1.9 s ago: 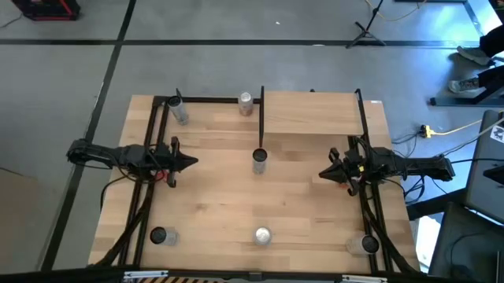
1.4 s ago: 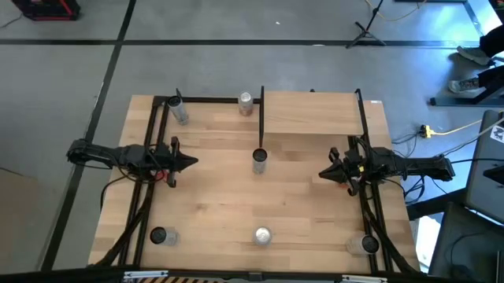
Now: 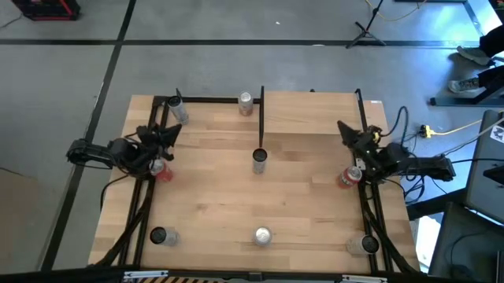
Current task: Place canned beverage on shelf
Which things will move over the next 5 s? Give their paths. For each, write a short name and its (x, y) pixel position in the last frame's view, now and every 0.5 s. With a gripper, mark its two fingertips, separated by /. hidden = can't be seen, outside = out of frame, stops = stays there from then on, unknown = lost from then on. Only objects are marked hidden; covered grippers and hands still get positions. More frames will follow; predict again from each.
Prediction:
robot's right gripper: (339, 121)/(339, 121) (329, 122)/(329, 122) (328, 142)/(329, 141) (340, 156)/(341, 156) (338, 167)/(349, 157) (346, 176)/(353, 162) (352, 180)/(354, 166) (352, 180)/(356, 166) (351, 180)/(356, 164) (352, 180)/(357, 163) (348, 182)/(352, 166)

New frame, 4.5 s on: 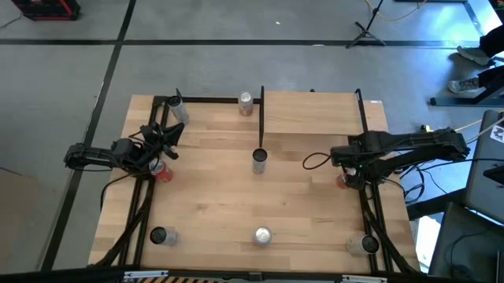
red soda can: (349, 177) (349, 177) (340, 172) (331, 168) (324, 149) (324, 123) (320, 126) (311, 147) (302, 168) (300, 170) (299, 172)
robot's left gripper: (184, 124)/(185, 125) (185, 125)/(185, 126) (185, 125)/(185, 126) (184, 124)/(185, 125) (186, 116)/(190, 122) (199, 115)/(203, 121) (209, 116)/(212, 122) (218, 123)/(221, 131) (219, 125)/(222, 135) stops
robot's right gripper: (352, 180)/(357, 163) (348, 182)/(352, 166) (349, 179)/(352, 169) (339, 172)/(341, 162) (329, 152)/(333, 141) (332, 120)/(337, 109) (322, 113)/(327, 103) (311, 154)/(311, 143) (309, 171)/(305, 160) (305, 175)/(301, 162) (302, 174)/(299, 159)

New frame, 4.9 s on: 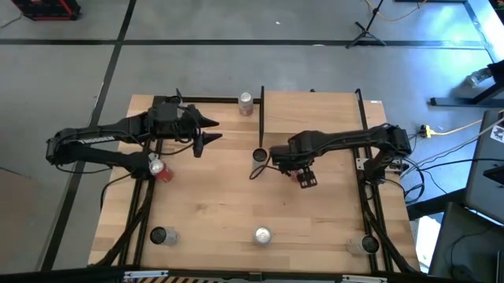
robot's right gripper: (302, 175)/(298, 159) (306, 166)/(310, 151) (305, 176)/(310, 162) (301, 177)/(307, 163) (300, 173)/(307, 160) (297, 176)/(304, 163) (296, 176)/(303, 165) (295, 177)/(304, 164) (293, 179)/(302, 165) (290, 180)/(298, 168) (297, 168)/(305, 156)

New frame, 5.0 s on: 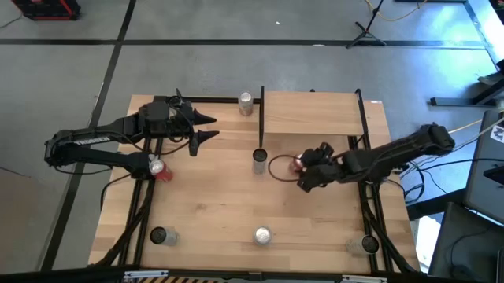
red soda can: (300, 164) (323, 141) (339, 125) (351, 113) stops
robot's right gripper: (297, 168)/(305, 156) (320, 145)/(330, 136) (342, 127)/(353, 118) (348, 117)/(360, 108) (346, 111)/(357, 103) (345, 114)/(356, 106) (346, 114)/(357, 106) (346, 114)/(360, 104) (351, 96)/(366, 90) (342, 104)/(360, 100) (344, 101)/(362, 97)

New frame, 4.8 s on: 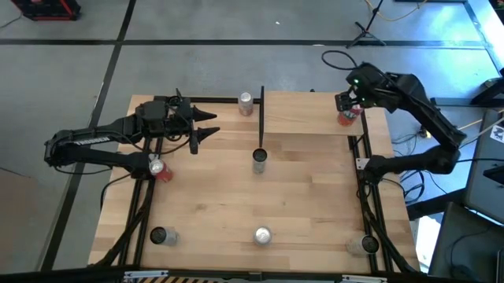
robot's left gripper: (217, 117)/(220, 128) (217, 117)/(220, 128) (217, 117)/(220, 128) (217, 117)/(220, 128) (217, 117)/(220, 128) (217, 117)/(220, 128) (217, 116)/(220, 127) (217, 116)/(220, 127) (217, 116)/(220, 127) (219, 119)/(221, 130) (212, 128)/(212, 139)
robot's right gripper: (344, 99)/(362, 96) (344, 103)/(362, 98) (344, 108)/(362, 102) (341, 109)/(357, 100) (337, 105)/(353, 98) (329, 125)/(346, 121) (330, 119)/(346, 114) (336, 118)/(352, 110) (339, 121)/(355, 112) (282, 140)/(290, 130) (269, 171)/(275, 156)

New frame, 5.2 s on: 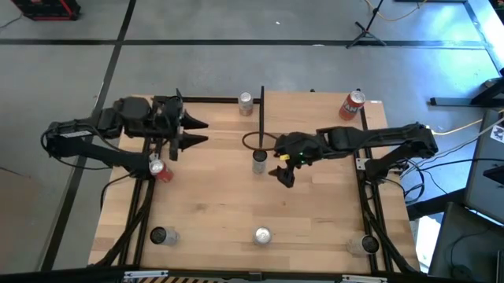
red soda can: (161, 171) (161, 171) (161, 171) (161, 171) (161, 171) (161, 171) (180, 166) (198, 162) (218, 157) (232, 154) (233, 154)
robot's left gripper: (209, 127)/(209, 138) (196, 158)/(191, 173) (179, 165)/(182, 178) (161, 156)/(169, 172) (157, 156)/(163, 173) (153, 160)/(157, 177) (155, 162)/(157, 173) (178, 151)/(178, 164) (215, 142)/(212, 158) (222, 141)/(219, 157) (230, 143)/(226, 159)
robot's right gripper: (269, 173)/(274, 157) (269, 173)/(275, 158) (268, 171)/(275, 156) (268, 171)/(274, 156) (268, 171)/(274, 156) (268, 171)/(274, 156) (268, 171)/(274, 156) (273, 172)/(276, 156) (262, 163)/(265, 145) (242, 165)/(245, 146) (234, 162)/(238, 143)

